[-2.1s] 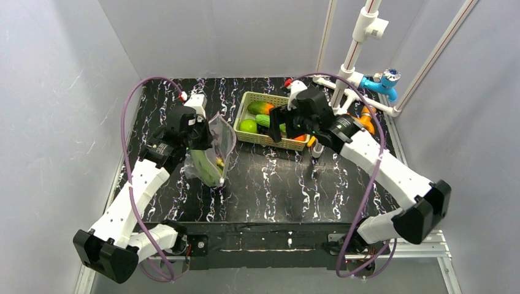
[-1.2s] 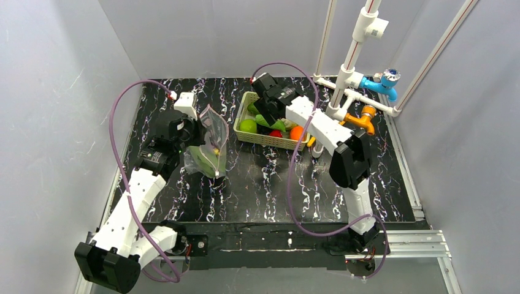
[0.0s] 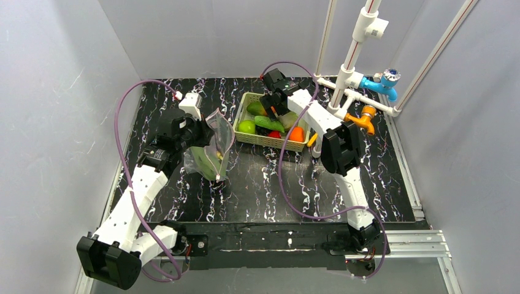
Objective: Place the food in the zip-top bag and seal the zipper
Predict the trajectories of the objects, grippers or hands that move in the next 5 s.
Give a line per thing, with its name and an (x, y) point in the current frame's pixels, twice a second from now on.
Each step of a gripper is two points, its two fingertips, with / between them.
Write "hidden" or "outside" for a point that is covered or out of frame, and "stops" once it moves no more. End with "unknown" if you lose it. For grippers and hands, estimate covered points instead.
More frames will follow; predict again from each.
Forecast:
clear zip-top bag: (210, 148) (210, 148) (210, 148) (210, 148) (211, 149) (212, 150) (211, 150) (213, 149) (219, 148) stops
pale green cabbage: (288, 120) (288, 121) (288, 121) (284, 117) (272, 112) (256, 112) (237, 116) (228, 126) (229, 129) (233, 132) (236, 137)
orange fruit: (297, 135) (296, 136) (296, 136) (295, 138) (293, 139) (290, 139) (287, 142) hidden hidden hidden hidden
green cucumber: (269, 123) (267, 124) (266, 124) (266, 124) (272, 125) (279, 126) hidden hidden hidden (281, 125) (281, 125)
long green leafy vegetable: (206, 162) (206, 162) (206, 162) (206, 162) (206, 163) (206, 163) (205, 163) (210, 162) (216, 162) stops
robot's right gripper: (276, 118)/(295, 108) (275, 120)/(291, 113) (278, 119)/(285, 115) (283, 119)/(286, 117) (271, 102)/(275, 100) (256, 105)/(260, 103) (237, 114)/(242, 112) (223, 127)/(227, 127) (235, 129)/(239, 130) (233, 125)/(238, 125) (231, 133)/(236, 132)

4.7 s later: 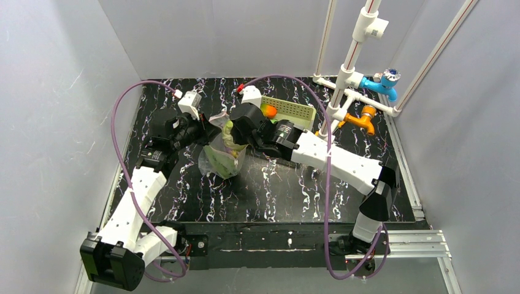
clear zip-top bag: (222, 149) (222, 150) (226, 149) (226, 151) (226, 151) (223, 146) (220, 144) (212, 150) stops
pale green cabbage: (235, 136) (236, 138) (233, 143) (230, 157) (231, 160) (228, 158) (223, 157) (213, 162) (213, 157) stops
robot's left gripper: (220, 128)/(220, 128) (222, 129)/(222, 129) (226, 129)/(226, 129) (226, 129)/(226, 129) (225, 129)/(225, 129) (218, 127)/(218, 127) (209, 123)/(209, 123) (198, 127)/(198, 127) (213, 128)/(213, 128) (201, 126)/(201, 126) (205, 128)/(205, 128)
robot's right gripper: (234, 131)/(239, 130) (233, 135)/(239, 134) (229, 135)/(239, 133) (230, 137)/(251, 132) (239, 140)/(261, 133) (234, 147)/(234, 147) (224, 139)/(224, 139) (218, 143)/(219, 142) (226, 145)/(230, 145) (214, 147)/(222, 145) (218, 145)/(237, 140)

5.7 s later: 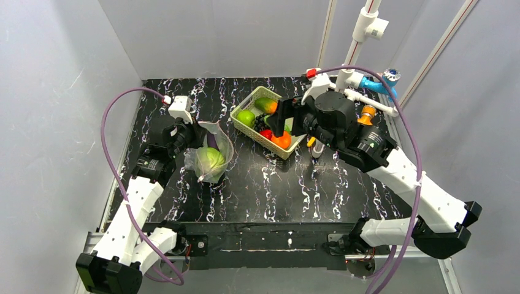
pale green basket: (271, 123) (271, 123) (271, 123) (271, 122) (272, 124) (273, 127) (273, 127) (273, 127) (275, 128) stops
orange fruit: (281, 140) (281, 140) (281, 140) (280, 140) (285, 142) (291, 145) (290, 145) (289, 145) (277, 144) (265, 142) (239, 145)
robot's right gripper: (267, 118)/(292, 112) (271, 123)/(295, 121) (269, 127)/(292, 130) (271, 136)/(292, 139) (279, 144)/(296, 146) (284, 137)/(290, 137) (281, 136)/(295, 135) (279, 144)/(300, 141) (282, 147)/(301, 144) (277, 135)/(297, 131) (225, 150)/(240, 136)

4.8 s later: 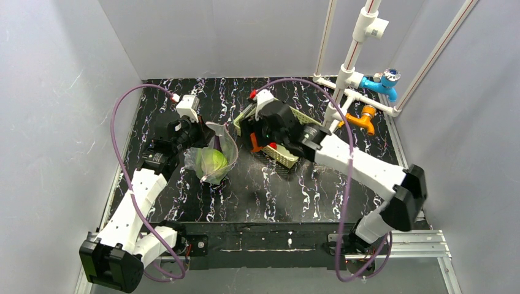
clear zip-top bag: (212, 153) (217, 151) (224, 149) (222, 155) (219, 154) (216, 153) (229, 161) (213, 150) (204, 145) stops
pale green cabbage: (212, 162) (219, 162) (227, 163) (223, 169) (222, 167) (222, 170) (232, 169) (212, 157) (202, 153) (205, 151) (206, 151)
orange fruit: (258, 141) (234, 141) (226, 138) (225, 155) (223, 156) (216, 151) (228, 157) (205, 146) (192, 142) stops
long green leafy vegetable: hidden hidden hidden hidden hidden (226, 182) (241, 184) (216, 174) (204, 169) stops
robot's left gripper: (214, 131)/(214, 131) (216, 130)/(216, 130) (219, 124)/(219, 124) (216, 132)/(216, 132) (214, 133)/(214, 133) (202, 126)/(204, 125) (208, 143)/(208, 143) (194, 126)/(194, 126) (194, 117)/(194, 117) (201, 121)/(201, 121) (202, 122)/(202, 122)
robot's right gripper: (241, 139)/(260, 130) (214, 155)/(225, 138) (214, 143)/(230, 125) (221, 119)/(245, 113) (232, 156)/(247, 156) (223, 143)/(223, 143) (224, 144)/(224, 144) (211, 128)/(225, 127) (249, 112)/(271, 109) (255, 122)/(277, 121) (253, 125)/(272, 123)

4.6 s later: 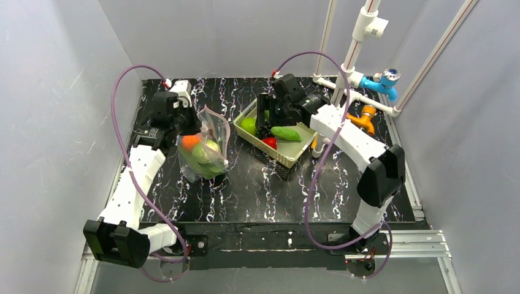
round green fruit: (249, 127) (249, 127) (250, 127) (252, 127) (257, 119) (258, 117) (249, 122) (217, 127) (210, 134) (221, 152) (219, 155)
robot's right gripper: (257, 124)/(278, 124) (251, 123)/(269, 121) (243, 124)/(260, 122) (242, 126)/(258, 124) (250, 112)/(268, 108) (249, 119)/(268, 114) (244, 118)/(264, 112) (211, 131)/(228, 122) (206, 132)/(223, 125) (205, 125)/(227, 118) (225, 134)/(247, 126)

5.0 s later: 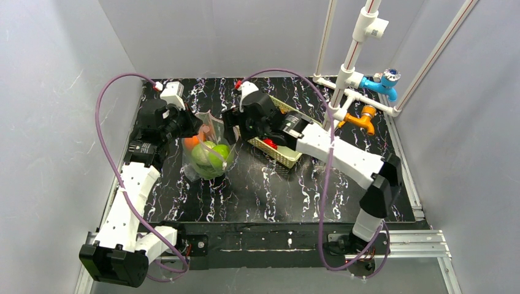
dark grape bunch: hidden (269, 130) (269, 130) (269, 130) (267, 130) (267, 129) (265, 118) (262, 120) (243, 129) (224, 141) (215, 135)
robot's right gripper: (224, 134)/(247, 126) (260, 128)/(284, 120) (265, 131)/(287, 123) (258, 122)/(280, 118) (256, 130)/(276, 127) (262, 128)/(267, 127) (263, 112)/(263, 112) (262, 114)/(263, 114) (239, 125)/(239, 125) (220, 137)/(220, 136) (210, 130)/(211, 129)

